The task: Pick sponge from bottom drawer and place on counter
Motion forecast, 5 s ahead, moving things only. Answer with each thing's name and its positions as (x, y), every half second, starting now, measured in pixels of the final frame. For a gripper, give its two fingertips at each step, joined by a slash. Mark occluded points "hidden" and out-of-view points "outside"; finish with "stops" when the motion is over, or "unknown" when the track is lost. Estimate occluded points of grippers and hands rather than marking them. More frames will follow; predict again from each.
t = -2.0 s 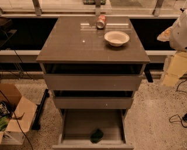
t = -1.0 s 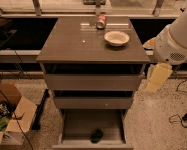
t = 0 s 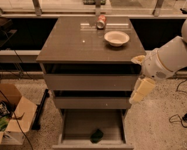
robot gripper with yellow fingers: (132, 103)/(131, 60) (124, 107)/(127, 66) (111, 112)/(117, 76) (103, 121)/(108, 91) (100, 126)/(106, 100) (97, 127)/(105, 103) (92, 129)/(101, 108) (90, 133)/(100, 116) (89, 134)/(99, 118) (87, 134)/(99, 120) (86, 135)/(98, 123)

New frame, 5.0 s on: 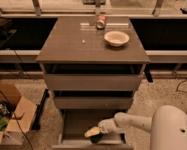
green and yellow sponge: (97, 136) (97, 136) (97, 136) (97, 136) (97, 136) (92, 137) (86, 138) (84, 138) (83, 134) (83, 128) (85, 124)
robot gripper with yellow fingers: (86, 135)/(98, 123) (87, 136)/(100, 126) (87, 136)/(100, 127) (88, 138)/(101, 129) (88, 139)/(101, 132) (86, 141)/(95, 135) (89, 140)/(90, 139) (88, 139)/(89, 138) (87, 136)/(88, 134) (88, 130)/(89, 128) (91, 126)/(92, 123)

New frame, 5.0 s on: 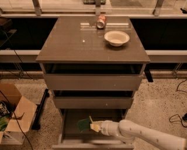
green and yellow sponge: (85, 124) (90, 117) (94, 105) (89, 89) (86, 76) (82, 65) (78, 54) (74, 45) (74, 40) (76, 38) (82, 42)
robot gripper with yellow fingers: (91, 126)/(92, 123) (96, 119)/(98, 116) (102, 108)/(104, 104) (99, 91)/(100, 86) (95, 77)/(97, 72) (91, 66)/(93, 61) (88, 55)/(89, 50) (83, 46)/(84, 41) (82, 42)/(84, 38) (83, 40)/(85, 36) (84, 43)/(91, 34)

